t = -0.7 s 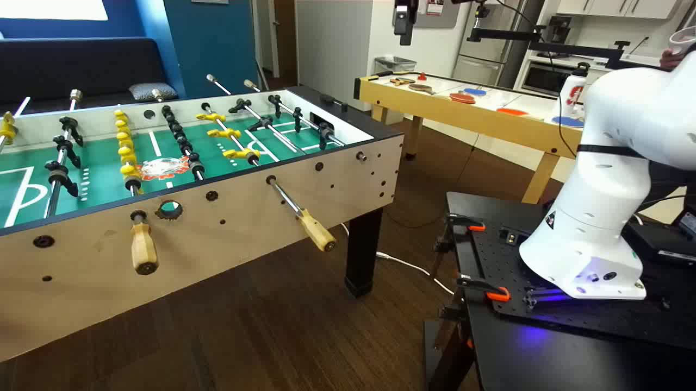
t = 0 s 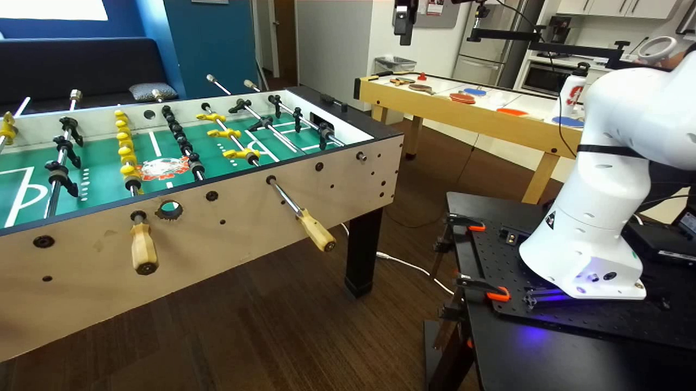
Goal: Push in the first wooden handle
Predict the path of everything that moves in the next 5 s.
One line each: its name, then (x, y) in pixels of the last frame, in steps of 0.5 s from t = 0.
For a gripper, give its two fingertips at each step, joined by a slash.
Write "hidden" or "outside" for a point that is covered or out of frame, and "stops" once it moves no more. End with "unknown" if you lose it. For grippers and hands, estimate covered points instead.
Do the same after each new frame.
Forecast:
wooden foosball handle: (316, 230) (316, 230) (316, 230) (316, 230) (316, 230) (316, 230) (316, 230) (316, 230) (313, 227) (311, 223) (303, 215)
gripper: (402, 45)/(399, 35) (383, 79)/(371, 79) (380, 145)/(362, 157) (389, 163)/(372, 177) (365, 182)/(338, 190) (354, 209)/(322, 218) (342, 226)/(308, 237) (334, 235)/(307, 245) (327, 238)/(313, 243) (322, 231)/(307, 236) (309, 217)/(295, 221)

